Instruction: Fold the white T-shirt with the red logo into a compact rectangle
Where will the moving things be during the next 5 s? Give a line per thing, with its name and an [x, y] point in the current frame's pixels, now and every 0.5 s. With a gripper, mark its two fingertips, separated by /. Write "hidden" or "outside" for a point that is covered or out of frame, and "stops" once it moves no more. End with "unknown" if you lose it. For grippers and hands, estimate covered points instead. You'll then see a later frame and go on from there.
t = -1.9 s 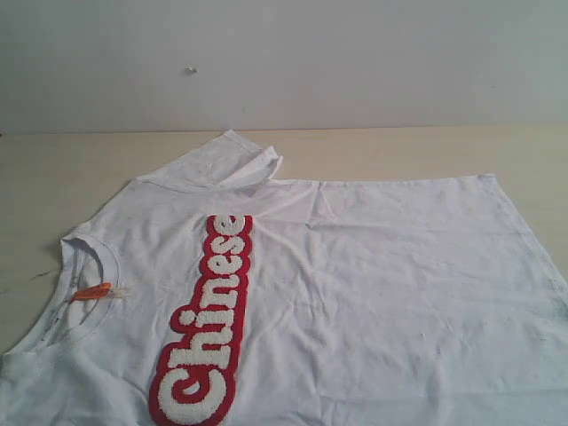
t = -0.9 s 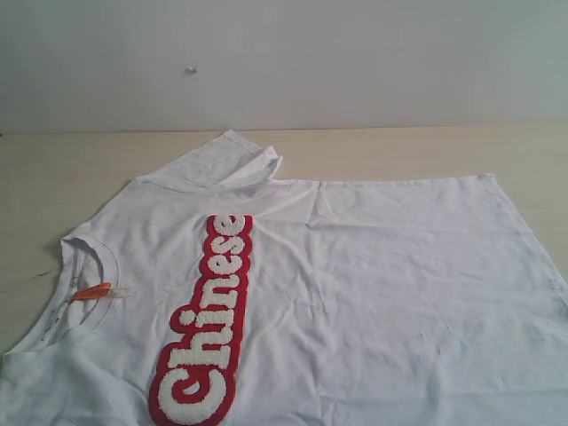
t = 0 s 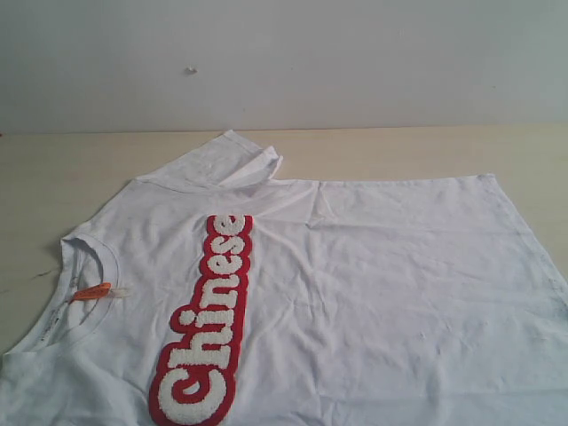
robot's left gripper: outside outside outside outside outside outside outside outside [16, 220]/[17, 220] [74, 241]/[74, 242] [80, 239]/[81, 239]

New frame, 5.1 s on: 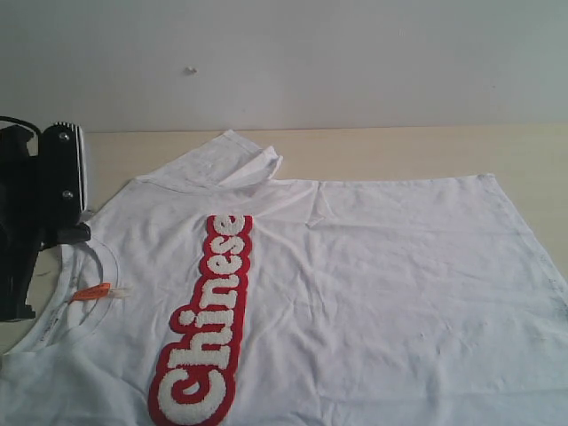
robot's left gripper: [84, 238]/[84, 239] [73, 265]/[73, 266] [82, 277]/[82, 277] [77, 285]/[77, 285] [66, 307]/[65, 307] [81, 278]/[57, 327] [91, 256]/[61, 331] [91, 259]/[58, 322] [100, 274]/[68, 336] [106, 279]/[82, 332] [103, 299]/[103, 301]
robot's right gripper: outside outside outside [527, 287]/[527, 286] [498, 289]/[498, 289] [500, 305]/[500, 305] stops

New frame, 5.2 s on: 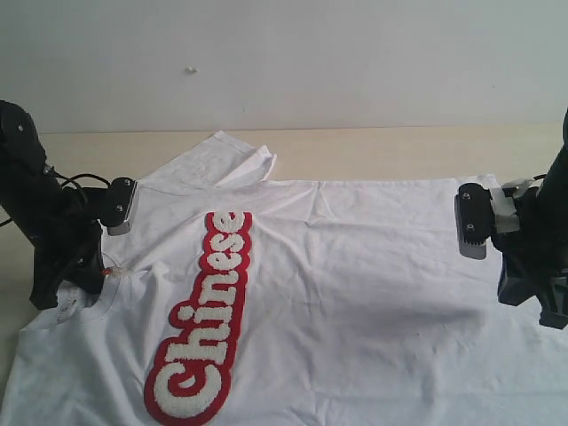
robot's left gripper: [103, 295]/[102, 297] [100, 298]/[99, 300] [98, 299]/[98, 301] [98, 299]/[98, 301] [98, 299]/[98, 301] [99, 297]/[97, 303] [86, 283]/[86, 283] [87, 282]/[82, 294] [101, 261]/[84, 330] [106, 289]/[100, 319] [88, 273]/[88, 276]
robot's right gripper: [505, 303]/[505, 302] [542, 314]/[542, 314] [558, 329]/[535, 265] [552, 341]/[527, 279] [542, 326]/[538, 313] [539, 314]/[538, 313] [539, 292]/[538, 290] [544, 261]/[544, 259] [544, 259]/[543, 258] [541, 261]/[541, 260] [548, 251]/[548, 250]

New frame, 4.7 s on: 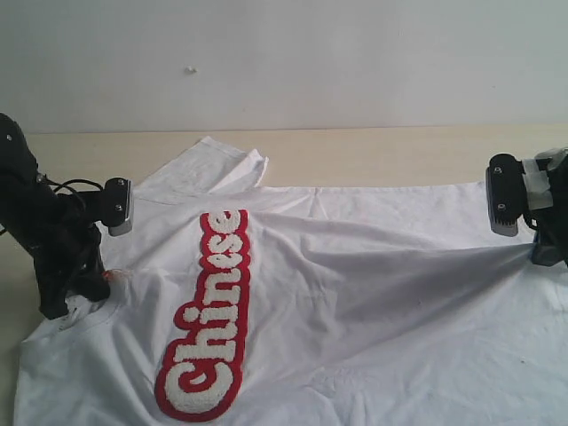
white T-shirt with red logo: [292, 298] [291, 295] [281, 279] [264, 248] [247, 219] [229, 219] [223, 278] [222, 332] [233, 328] [248, 311] [256, 291]
robot's left gripper: [105, 301]/[104, 303] [88, 249]/[88, 252] [90, 197]/[90, 199] [45, 131]/[46, 133] [14, 89]/[15, 92] outside outside outside outside [39, 166]/[41, 168] [57, 184]/[59, 185]
robot's right gripper: [541, 261]/[540, 260] [556, 240]/[556, 239] outside outside outside outside outside outside outside [551, 228]/[552, 227] [526, 235]/[527, 234]

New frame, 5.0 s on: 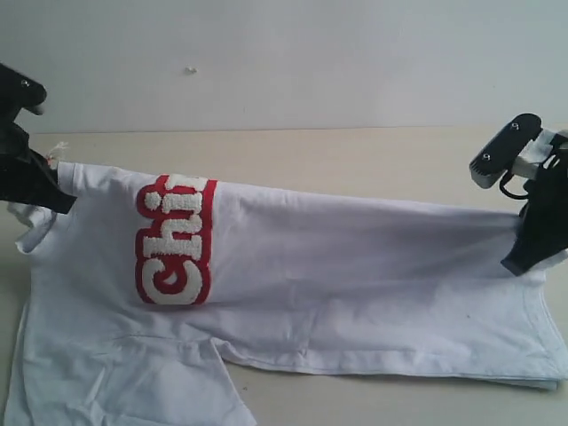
white T-shirt with red logo: [259, 291] [218, 284] [206, 278] [206, 278] [220, 276] [232, 275] [234, 276] [240, 284] [247, 294] stops
robot's left gripper: [57, 183]/[59, 184] [54, 178]/[56, 179] [42, 162]/[44, 162] [45, 174]/[47, 174] outside/[40, 122] [49, 192]/[84, 190] [90, 287]/[101, 285] [93, 333]/[113, 328] [87, 365]/[121, 353] outside [109, 401]/outside
robot's right gripper: [528, 238]/[529, 237] [487, 247]/[525, 219] [484, 231]/[487, 230] [434, 282]/[435, 282] [449, 282]/[450, 282] [464, 285]/[465, 285] [469, 290]/[469, 289] [478, 299]/[478, 299] [510, 302]/[511, 302] [502, 253]/[502, 253] [498, 255]/[498, 255]

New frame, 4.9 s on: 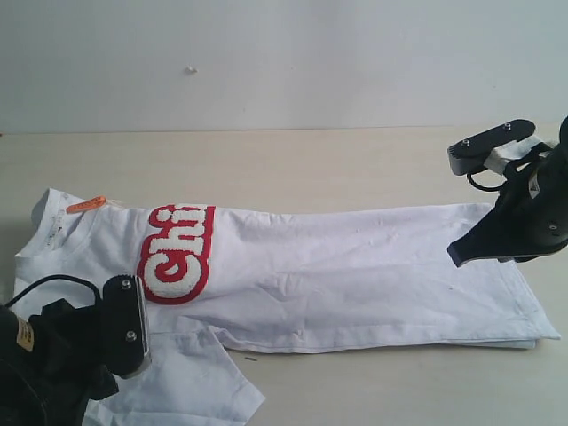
white T-shirt with red logo: [249, 296] [249, 296] [251, 304] [252, 309] [264, 300] [274, 291] stops
robot's left gripper: [110, 399]/outside outside outside outside [126, 326]/[127, 333] [167, 261]/[170, 269] [159, 216]/[185, 249] [146, 271]/[146, 271] [181, 288]/[182, 289] [199, 258]/[199, 258] [193, 265]/[225, 276]

